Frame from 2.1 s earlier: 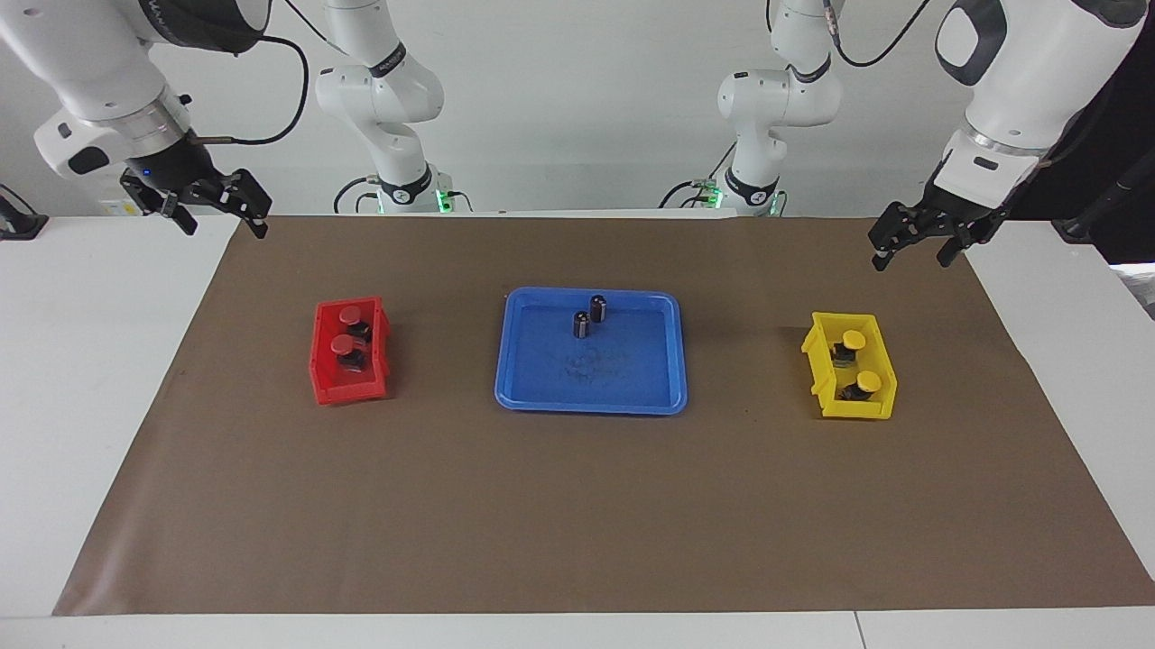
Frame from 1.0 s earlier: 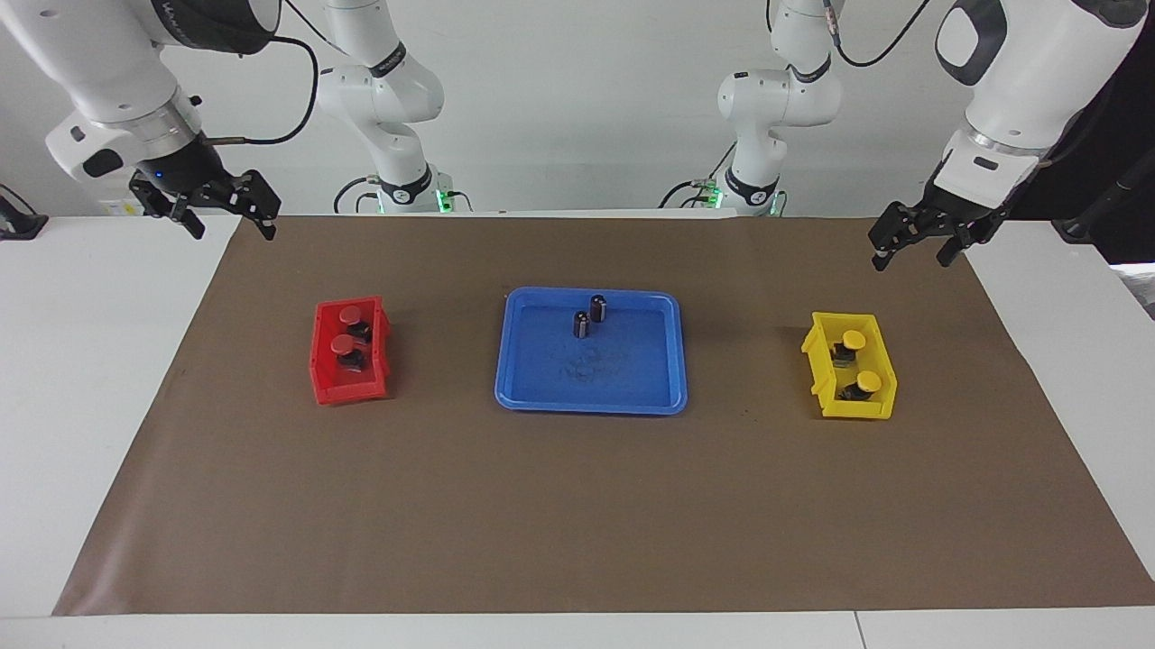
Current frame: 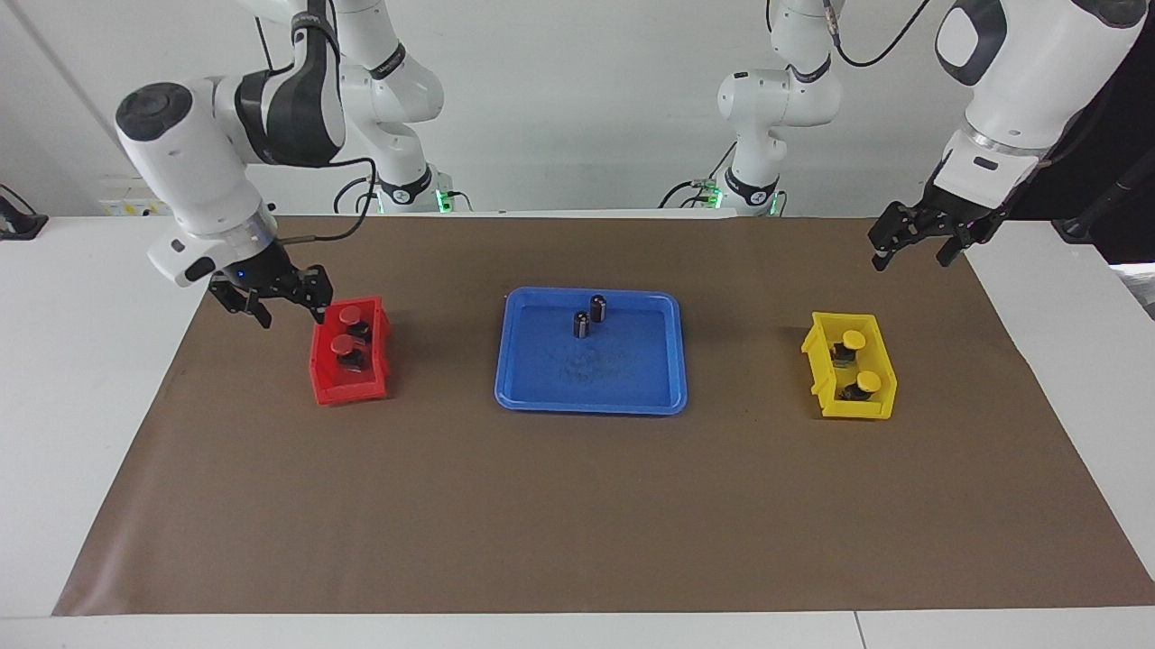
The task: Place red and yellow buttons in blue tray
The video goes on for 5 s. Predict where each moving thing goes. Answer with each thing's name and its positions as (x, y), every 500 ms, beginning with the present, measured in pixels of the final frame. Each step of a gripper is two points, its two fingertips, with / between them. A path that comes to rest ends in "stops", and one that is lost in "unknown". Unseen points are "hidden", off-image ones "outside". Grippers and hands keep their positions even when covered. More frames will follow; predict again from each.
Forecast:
red push button: (348, 352) (348, 352) (348, 352) (348, 352) (345, 348) (333, 343) (447, 341) (565, 353) (579, 368) stops
robot's right gripper: (269, 324)/(320, 321) (313, 352)/(348, 348) (328, 356)/(361, 351) (331, 353)/(363, 348) (331, 352)/(355, 347) (316, 344)/(340, 339) (434, 340)/(461, 337) (572, 359)/(595, 359) (569, 368)/(591, 367) (540, 364)/(580, 365) (351, 305)/(396, 299)

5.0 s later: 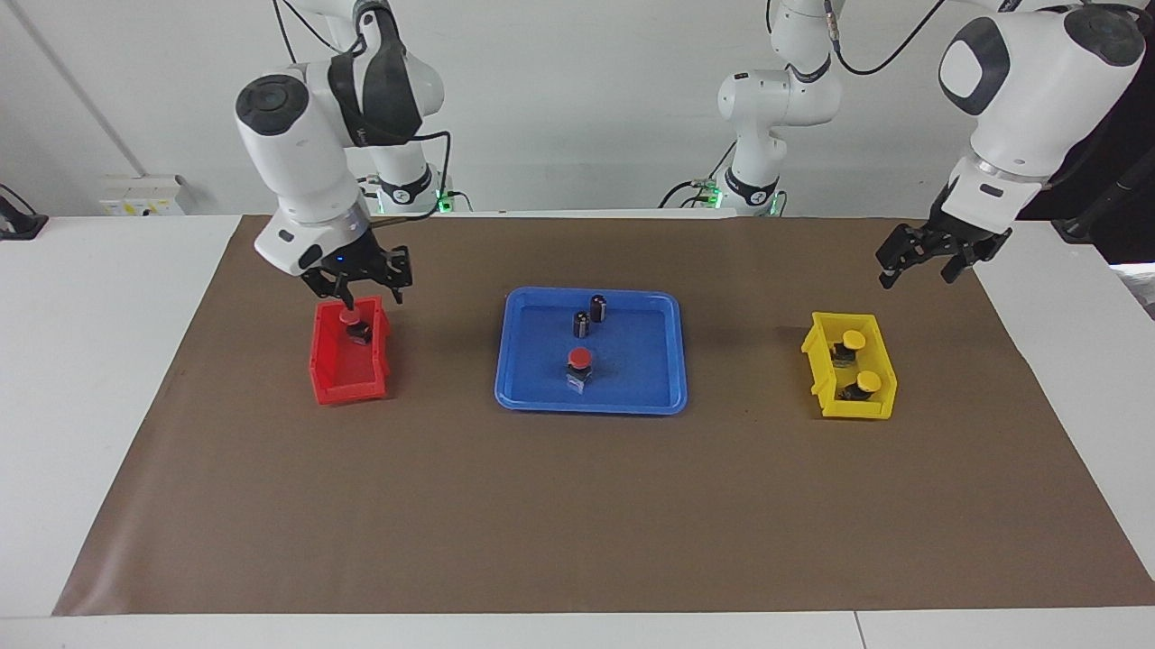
red push button: (356, 323) (356, 323) (356, 323) (356, 323) (356, 323) (356, 318) (438, 322) (512, 339) (524, 359) (527, 368) (527, 370)
yellow push button: (861, 386) (861, 386) (861, 386) (861, 386) (861, 386) (866, 386) (884, 358) (820, 343) (688, 356) (643, 377) (627, 381)
robot's left gripper: (890, 283)/(947, 278) (884, 364)/(926, 359) (865, 385)/(902, 381) (853, 384)/(890, 381) (849, 383)/(885, 380) (860, 383)/(882, 381) (886, 346)/(909, 343) (833, 333)/(857, 333) (677, 347)/(701, 351) (630, 369)/(653, 373) (617, 374)/(639, 378)
robot's right gripper: (353, 306)/(397, 300) (307, 310)/(345, 302) (326, 319)/(360, 311) (331, 322)/(362, 315) (338, 323)/(361, 317) (326, 316)/(349, 310) (434, 316)/(459, 313) (510, 340)/(534, 339) (512, 357)/(534, 355) (492, 354)/(537, 352) (365, 290)/(425, 292)

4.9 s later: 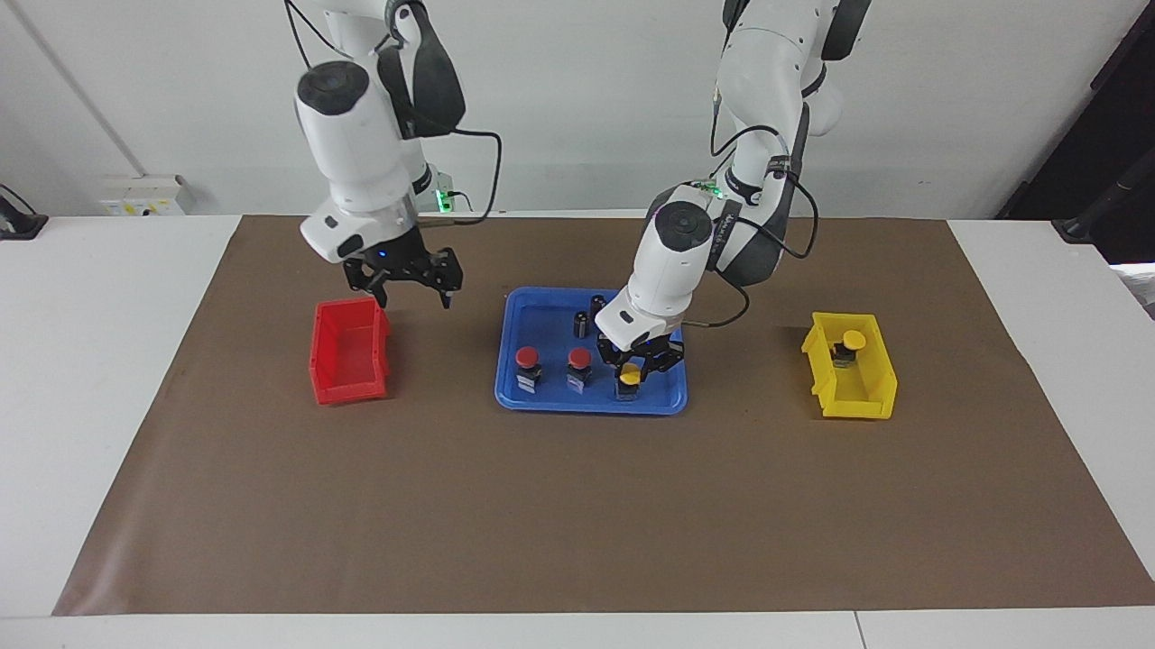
robot's left gripper: (618, 375)/(640, 378) (610, 369)/(632, 372) (614, 350)/(648, 353) (676, 311)/(731, 310) (848, 244)/(907, 247) (892, 236)/(952, 237) (900, 270)/(961, 268) (868, 371)/(916, 369) (856, 361)/(896, 358) (844, 349)/(880, 347) (839, 343)/(872, 341)
robot's right gripper: (385, 304)/(444, 305) (285, 236)/(347, 242) (207, 222)/(271, 229) (181, 221)/(246, 226) (197, 224)/(263, 227) stops

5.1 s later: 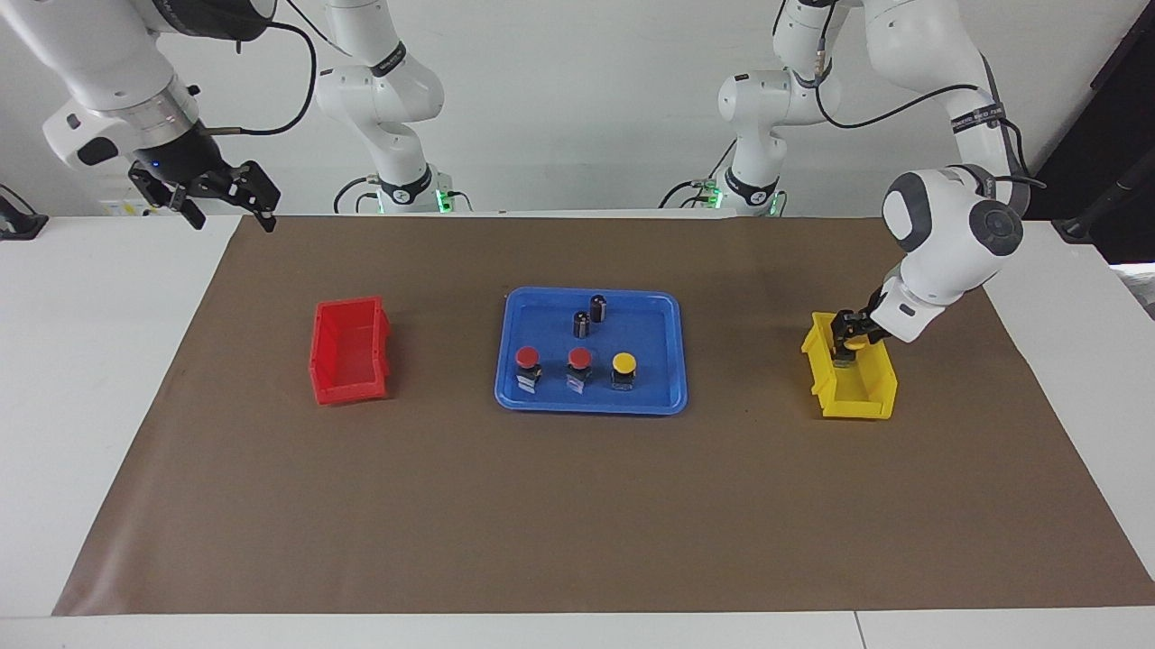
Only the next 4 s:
yellow push button: (848, 348) (853, 349) (875, 334) (741, 358) (669, 365) stops
robot's left gripper: (839, 342)/(871, 340) (850, 341)/(870, 339) (883, 313)/(905, 311) (732, 347)/(756, 350) (658, 352)/(681, 357) (655, 353)/(677, 357) (650, 359)/(680, 362) (656, 356)/(707, 360) (797, 280)/(853, 280)

